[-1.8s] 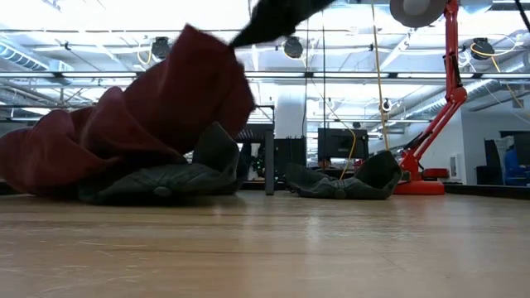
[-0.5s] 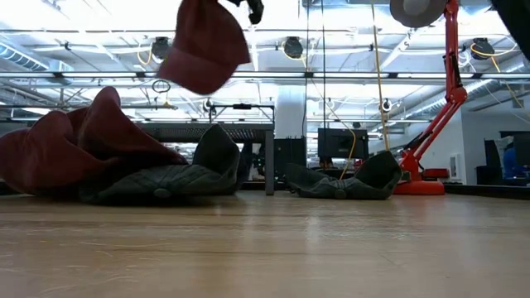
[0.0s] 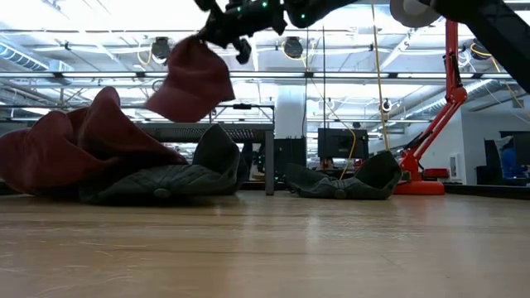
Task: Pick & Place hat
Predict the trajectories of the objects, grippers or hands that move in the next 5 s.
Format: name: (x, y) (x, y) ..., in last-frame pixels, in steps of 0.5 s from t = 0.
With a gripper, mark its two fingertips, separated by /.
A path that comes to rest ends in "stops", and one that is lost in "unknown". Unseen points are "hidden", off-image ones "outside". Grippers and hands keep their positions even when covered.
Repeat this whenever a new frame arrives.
red baseball cap: (192, 82) (210, 105) (206, 107) (201, 110) (199, 111) (203, 112) (212, 114) (212, 114) (212, 114) (203, 114) (181, 113)
robot's left gripper: outside outside outside outside outside outside outside (197, 47)/(220, 30) (217, 84)/(238, 80) (209, 117)/(221, 118) (190, 116)/(188, 118)
robot's right gripper: (198, 33)/(198, 33) (220, 78)/(220, 78) (230, 80)/(235, 82) (205, 52)/(208, 60) (176, 90)/(175, 91) (184, 106)/(191, 106) (208, 80)/(214, 84) outside/(284, 11) outside outside outside

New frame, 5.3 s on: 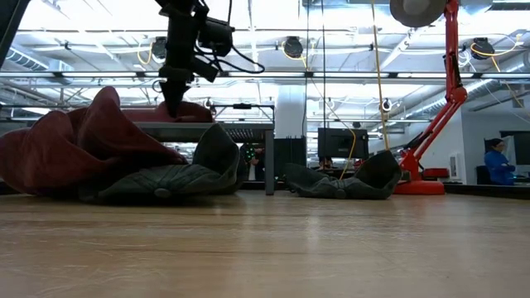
red baseball cap: (123, 136) (123, 136) (123, 136) (123, 136) (123, 136) (121, 120) (119, 104) (118, 94) hidden hidden hidden
red baseball cap: (58, 156) (58, 156) (58, 156) (58, 156) (58, 156) (58, 161) (58, 165) (58, 168) stops
robot's left gripper: (175, 116)/(172, 118) (171, 111)/(170, 114) (168, 82)/(175, 80) (163, 57)/(160, 44) (105, 95)/(89, 85) (78, 127)/(52, 122) (56, 128)/(54, 127) (100, 17)/(100, 16) outside outside outside

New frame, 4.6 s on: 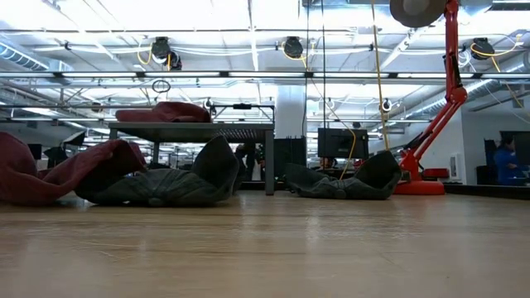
red baseball cap: hidden hidden hidden hidden hidden hidden hidden hidden hidden (250, 6) (229, 41)
robot's left gripper: outside outside outside outside outside outside outside outside outside outside (196, 18)/(196, 17)

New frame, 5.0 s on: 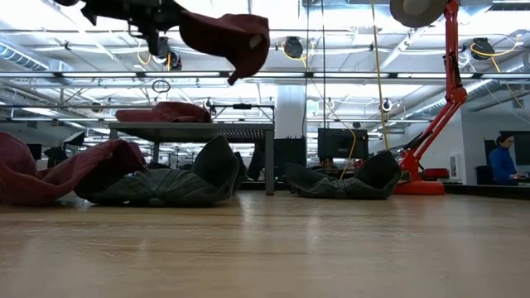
red baseball cap: (229, 41) (207, 59) (188, 76) (170, 93) (171, 99) (171, 100) (168, 103) stops
robot's left gripper: (196, 18)/(196, 17) (177, 27)/(177, 26) (163, 38)/(163, 38) (144, 63)/(145, 63) (153, 75)/(154, 74) (149, 85)/(161, 77) (122, 96)/(141, 91) (108, 97)/(126, 95) (133, 62)/(152, 54) (124, 37)/(131, 19) outside

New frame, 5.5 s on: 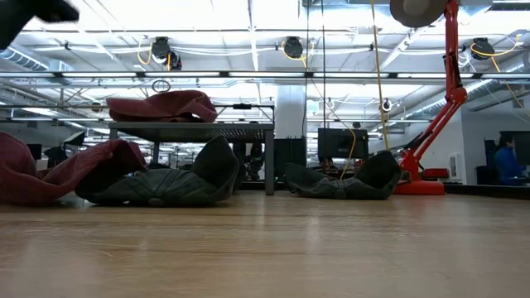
red baseball cap: (58, 170) (58, 170) (64, 119) (70, 68) hidden hidden hidden hidden hidden hidden hidden
dark green baseball cap: (166, 180) (166, 180) (180, 181) (193, 183) stops

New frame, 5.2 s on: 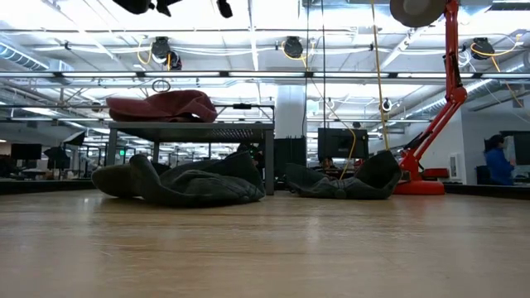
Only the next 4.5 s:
red baseball cap: hidden hidden hidden hidden hidden (230, 3) (190, 44) (181, 52) (172, 69) (172, 79)
robot's left gripper: outside outside outside outside outside outside (157, 12)/(158, 11) (149, 21)/(149, 21) (149, 37)/(149, 36) (150, 55)/(150, 55)

